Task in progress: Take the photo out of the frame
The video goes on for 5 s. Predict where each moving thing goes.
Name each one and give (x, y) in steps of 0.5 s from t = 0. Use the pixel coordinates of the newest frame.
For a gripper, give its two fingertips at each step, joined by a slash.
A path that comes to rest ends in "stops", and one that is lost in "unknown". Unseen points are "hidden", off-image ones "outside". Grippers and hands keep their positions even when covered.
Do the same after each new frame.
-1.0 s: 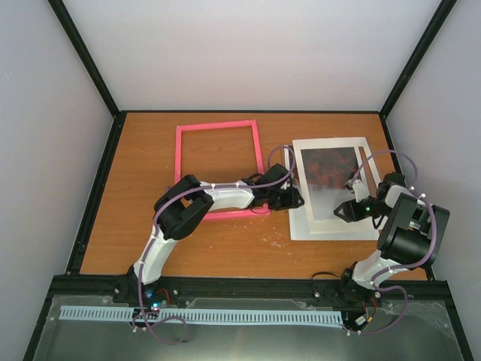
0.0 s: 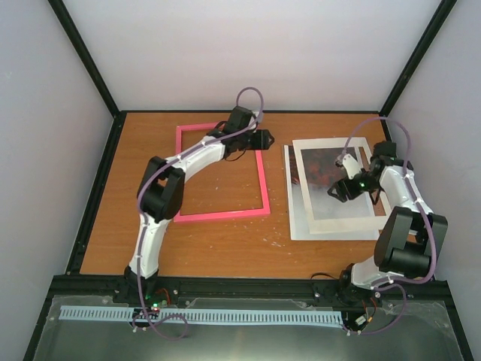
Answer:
photo print of red foliage: (328, 192) (328, 192) (328, 192) (327, 192) (325, 192) (322, 192) (319, 192) (319, 192) (319, 192) (319, 191) (311, 191)
white mat border: (340, 184) (340, 184) (340, 184) (339, 184) (338, 184) (334, 183) (331, 183) stops
robot's left gripper: (261, 141)/(274, 141) (271, 152)/(283, 151) (274, 150)/(285, 148) (280, 149)/(290, 147) (277, 150)/(288, 148) (279, 146)/(291, 143) (269, 154)/(281, 151) (271, 154)/(283, 151) (275, 155)/(285, 150) (279, 158)/(284, 155) (276, 160)/(276, 160)
robot's right gripper: (329, 193)/(342, 184) (332, 184)/(348, 178) (349, 179)/(369, 176) (346, 183)/(364, 179) (345, 182)/(362, 178) (339, 182)/(354, 177) stops

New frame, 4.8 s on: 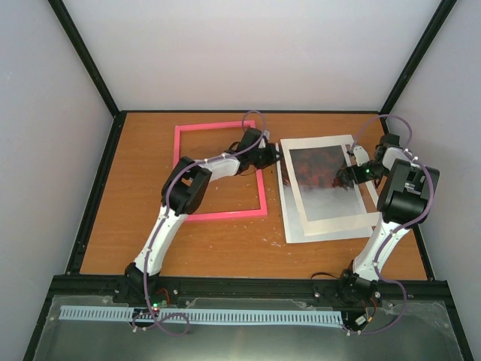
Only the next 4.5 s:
photo print of red foliage: (319, 191) (297, 191) (273, 176) (256, 128) (312, 124) (319, 178) (310, 209) (315, 201) stops
brown backing board: (319, 193) (311, 197) stops
robot's left gripper: (281, 157)/(281, 157) (269, 147)/(269, 147) (246, 134)/(246, 134) (251, 92)/(251, 92) (321, 91)/(321, 91) (294, 127)/(294, 127) (275, 169)/(275, 169) (273, 159)/(279, 155) (257, 149)/(269, 144) (212, 135)/(236, 133)
robot's right gripper: (338, 181)/(353, 176) (340, 184)/(355, 182) (339, 192)/(353, 190) (342, 177)/(361, 169) (340, 168)/(360, 154) (336, 170)/(355, 157) (330, 184)/(344, 177) (330, 184)/(344, 177) (331, 183)/(346, 176) (332, 171)/(352, 163)

